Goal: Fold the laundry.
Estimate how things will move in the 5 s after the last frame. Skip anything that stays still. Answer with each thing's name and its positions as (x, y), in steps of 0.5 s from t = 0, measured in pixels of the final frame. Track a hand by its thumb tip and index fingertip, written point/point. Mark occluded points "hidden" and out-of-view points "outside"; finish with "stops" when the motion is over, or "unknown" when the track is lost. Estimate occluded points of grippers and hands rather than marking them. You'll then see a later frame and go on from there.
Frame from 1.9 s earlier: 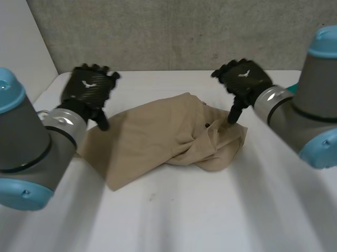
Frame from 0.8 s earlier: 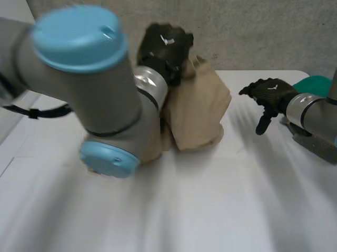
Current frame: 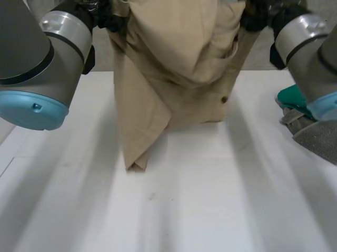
tan shorts: (174, 67) (167, 141) (167, 141) (167, 141) (168, 141) (166, 83) (171, 94) (184, 119) (184, 118) (184, 118) (182, 111)
left robot hand: (122, 25)/(117, 8) (124, 142)/(123, 103) (139, 142)/(151, 112) (154, 143)/(179, 120) (140, 141)/(165, 112) (87, 12)/(88, 3) (85, 20)/(79, 6) (111, 58)/(106, 7) (125, 116)/(128, 79) (138, 174)/(150, 151) (127, 139)/(138, 118)
right robot hand: (245, 25)/(246, 11) (203, 135)/(191, 102) (208, 142)/(193, 102) (213, 149)/(194, 102) (204, 151)/(187, 109) (247, 47)/(237, 26) (237, 45)/(232, 26) (215, 62)/(219, 8) (230, 109)/(223, 73) (245, 156)/(227, 138) (247, 139)/(231, 122)

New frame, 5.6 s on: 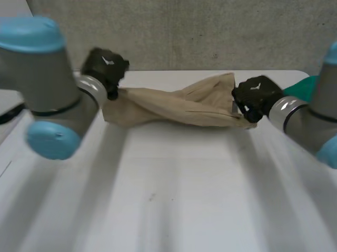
tan shorts: (179, 104) (164, 122) (157, 127) (157, 123) (168, 134) (173, 138) (170, 131) (166, 130) (161, 132) (157, 135) (156, 135)
left robot hand: (114, 97)/(124, 79) (101, 106)/(109, 92) (94, 99)/(100, 86) (87, 106)/(93, 94) (94, 141)/(106, 125) (100, 156)/(114, 138) (99, 151)/(108, 135) (98, 152)/(107, 131) (95, 156)/(108, 125) (93, 160)/(109, 120) (93, 178)/(109, 144)
right robot hand: (251, 119)/(236, 102) (222, 162)/(208, 131) (196, 185)/(186, 151) (204, 172)/(194, 148) (235, 155)/(218, 136) (244, 152)/(226, 131) (239, 151)/(224, 128) (233, 150)/(221, 128) (227, 149)/(217, 129) (221, 148)/(212, 131) (218, 146)/(210, 129)

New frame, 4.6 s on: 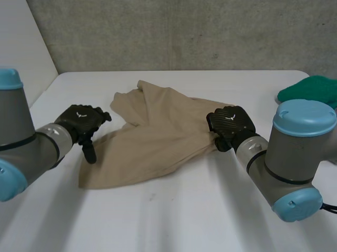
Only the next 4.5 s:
tan shorts: (156, 135) (156, 135) (157, 133) (159, 143) (162, 148) (166, 145) (170, 145) (176, 124) (182, 31) (174, 113)
left robot hand: (92, 161)/(110, 119) (93, 182)/(108, 150) (90, 178)/(103, 155) (91, 175)/(101, 157) (94, 182)/(105, 164) (97, 188)/(110, 168) (98, 185)/(113, 165) (96, 159)/(112, 143) outside (106, 141)/(113, 125)
right robot hand: (220, 148)/(212, 131) (218, 145)/(210, 129) (219, 142)/(211, 126) (228, 148)/(219, 132) (237, 154)/(226, 139) (242, 157)/(230, 143) (247, 159)/(233, 144) (253, 152)/(234, 134) outside (232, 141)/(224, 123)

